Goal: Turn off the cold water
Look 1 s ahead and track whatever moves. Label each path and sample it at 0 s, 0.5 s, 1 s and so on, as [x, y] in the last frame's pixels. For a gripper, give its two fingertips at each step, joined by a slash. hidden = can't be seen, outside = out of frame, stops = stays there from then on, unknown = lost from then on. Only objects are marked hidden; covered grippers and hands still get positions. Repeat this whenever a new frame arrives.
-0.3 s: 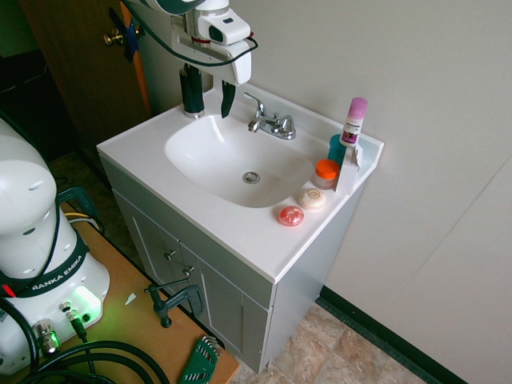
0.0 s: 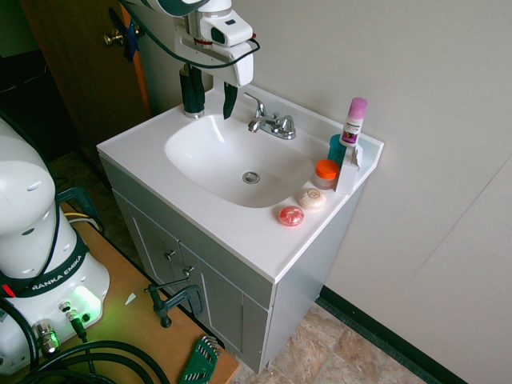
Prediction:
robot gripper: [200, 106]/[226, 119] [253, 109]/[275, 123] [274, 124]/[294, 138]

